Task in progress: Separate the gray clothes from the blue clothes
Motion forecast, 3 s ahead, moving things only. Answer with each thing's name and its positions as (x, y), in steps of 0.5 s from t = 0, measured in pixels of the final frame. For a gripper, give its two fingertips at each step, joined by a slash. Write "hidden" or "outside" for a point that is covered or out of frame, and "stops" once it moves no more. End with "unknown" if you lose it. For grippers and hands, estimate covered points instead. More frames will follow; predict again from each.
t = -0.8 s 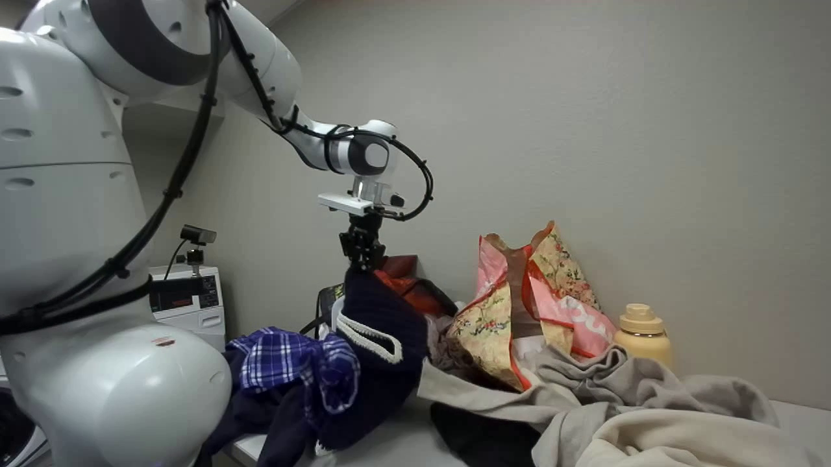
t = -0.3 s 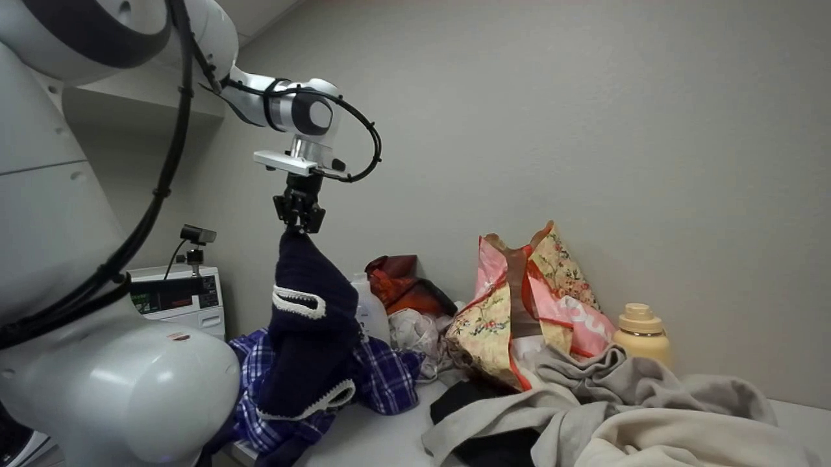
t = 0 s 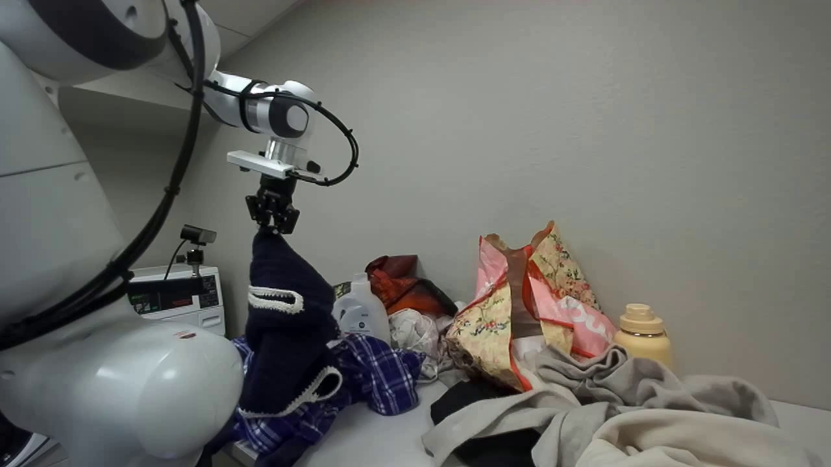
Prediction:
navy sweater with white trim: (283, 341) (249, 346) (240, 353) (245, 362) (241, 383) stops
gripper: (266, 242)/(263, 241) (224, 248)/(221, 247) (231, 255)/(228, 254) (253, 267)/(250, 266) (280, 267)/(263, 262) (333, 267)/(307, 261) (392, 265)/(366, 261)

